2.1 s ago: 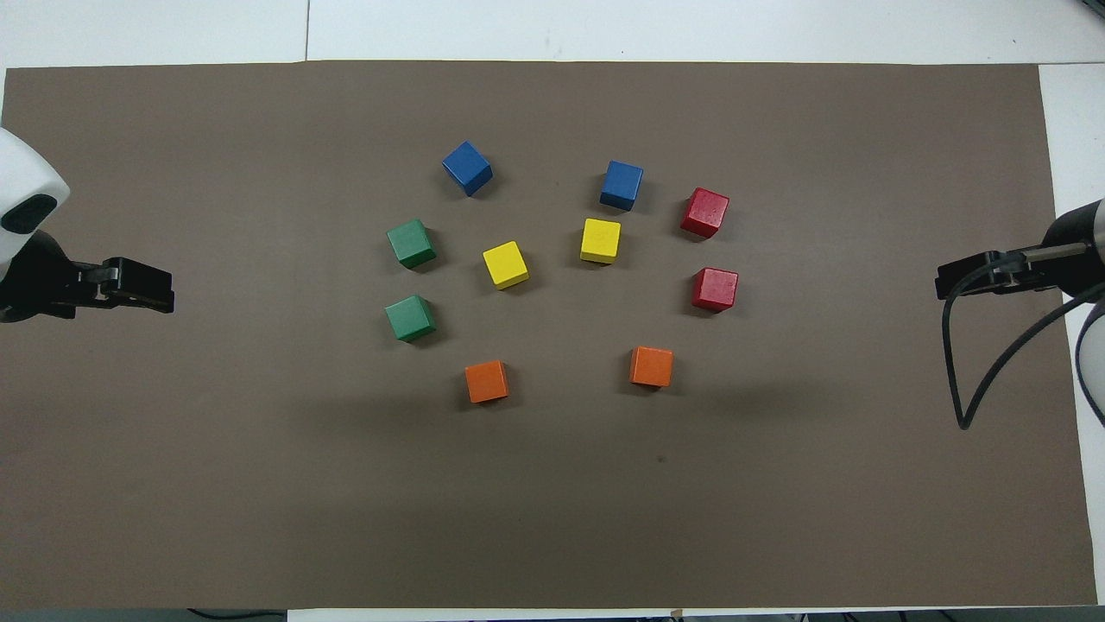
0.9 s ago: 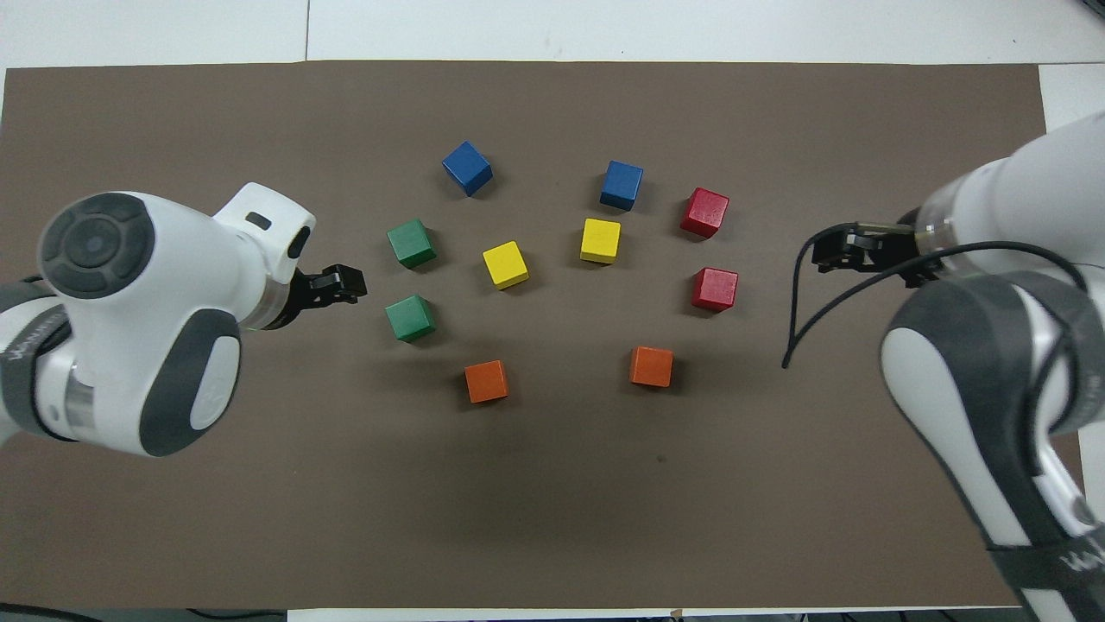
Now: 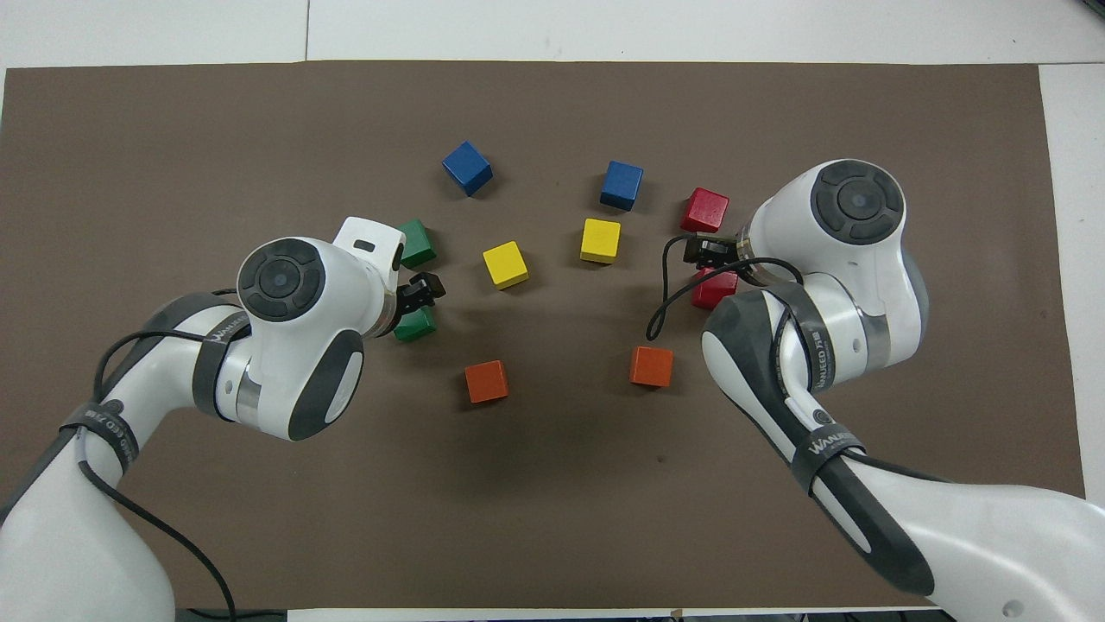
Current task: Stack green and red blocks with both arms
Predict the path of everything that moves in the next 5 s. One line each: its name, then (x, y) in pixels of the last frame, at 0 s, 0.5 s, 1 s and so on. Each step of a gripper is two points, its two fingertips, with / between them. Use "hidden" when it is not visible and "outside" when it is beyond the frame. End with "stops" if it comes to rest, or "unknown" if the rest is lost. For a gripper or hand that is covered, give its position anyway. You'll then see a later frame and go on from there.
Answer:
green block: (411, 318) (409, 318) (376, 318) (218, 292) (231, 289) hidden hidden hidden hidden hidden hidden
red block: (715, 289) (715, 289) (715, 288) (737, 285) (861, 269) (904, 274) (906, 276) (906, 276) hidden (906, 276) (906, 276)
robot's left gripper: (427, 296)/(372, 325) (437, 306)/(384, 328) (388, 312)/(354, 324) (231, 292)/(193, 292) (245, 288)/(210, 287) (258, 274)/(196, 277) (352, 218)/(293, 246) (412, 217)/(362, 251) (414, 214)/(366, 250) (423, 211)/(375, 248) (435, 217)/(390, 255)
robot's right gripper: (767, 275)/(704, 262) (755, 301)/(695, 290) (739, 303)/(705, 297) (748, 297)/(713, 292) (878, 283)/(841, 282) (932, 287)/(896, 289) (931, 285)/(882, 288) (933, 248)/(865, 250) (813, 217)/(747, 207) (769, 206)/(709, 189) (742, 206)/(683, 190)

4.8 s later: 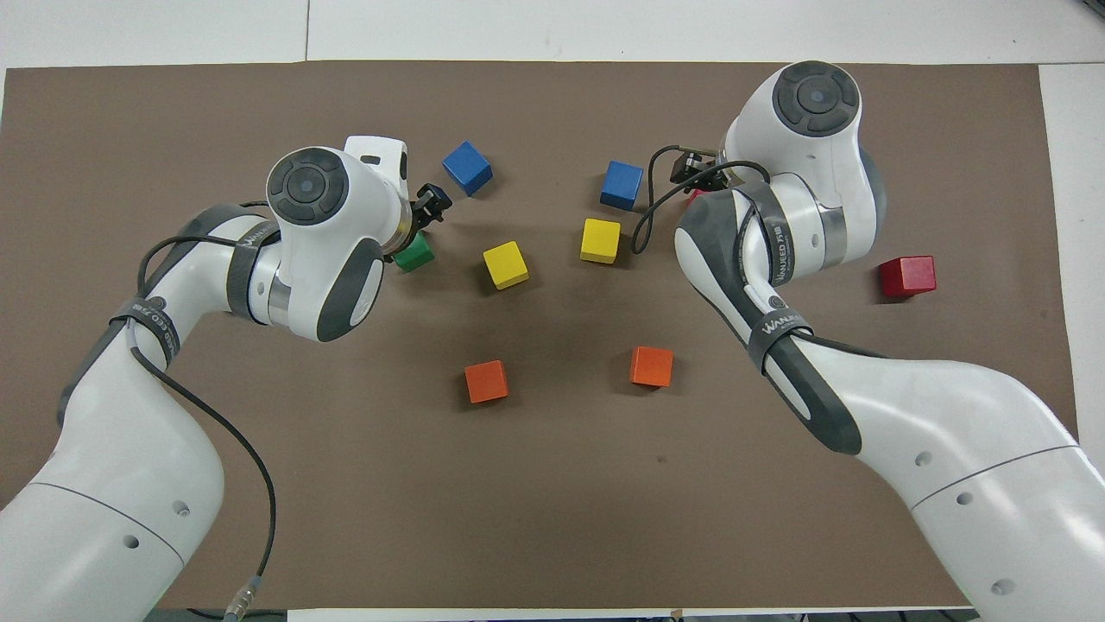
green block: (411, 249) (399, 250) (322, 262) (192, 283) (200, 285) (207, 287) stops
red block: (704, 213) (704, 213) (704, 213) hidden hidden (923, 268) (915, 269) (919, 269) (922, 268) stops
robot's left gripper: (434, 214)/(388, 252) (425, 234)/(396, 256) (318, 249)/(280, 262) (217, 281)/(177, 281) (227, 288)/(189, 288) (231, 287)/(194, 288) (234, 287)/(197, 288) (233, 287)/(196, 288) (233, 285)/(196, 287) (242, 283)/(179, 286) (207, 278)/(137, 281)
robot's right gripper: (752, 202)/(692, 186) (735, 209)/(677, 194) (724, 210)/(691, 201) (755, 204)/(720, 199) (948, 226)/(906, 227) (943, 247)/(905, 249) (935, 250)/(897, 252) (940, 253)/(903, 255) (948, 254)/(905, 256) (1014, 249)/(939, 254) (1028, 257)/(940, 275)

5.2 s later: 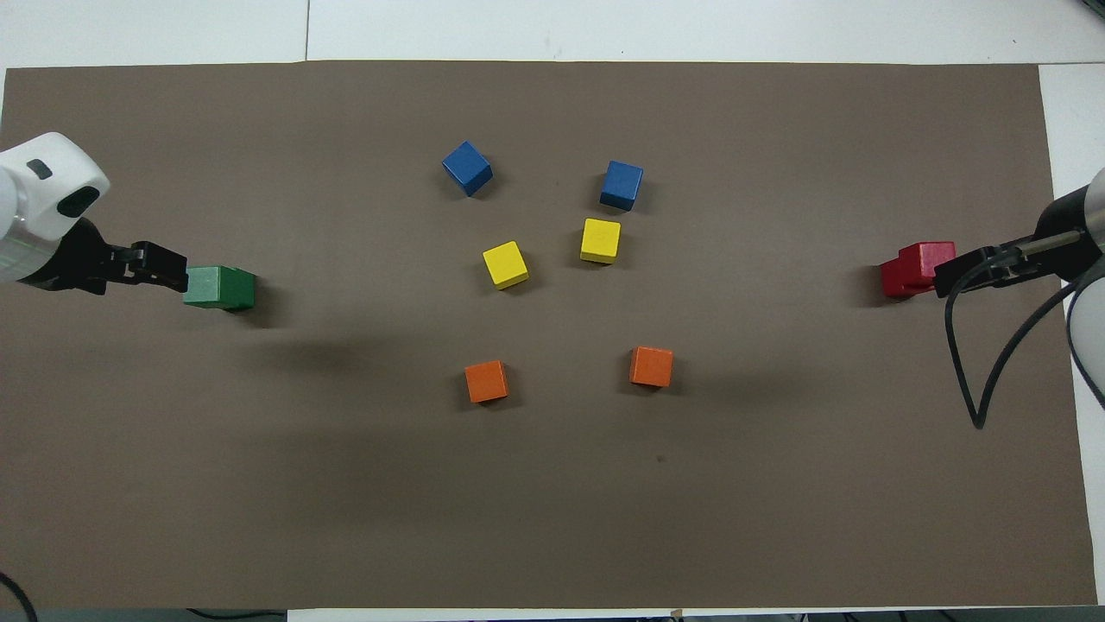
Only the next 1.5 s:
robot's left gripper: (180, 280)/(103, 283) (140, 313)/(52, 318) (160, 306)/(74, 308) (171, 305)/(85, 306)
robot's right gripper: (1032, 267)/(943, 285) (1027, 292)/(939, 302) (1028, 272)/(938, 276) (1024, 271)/(934, 275)

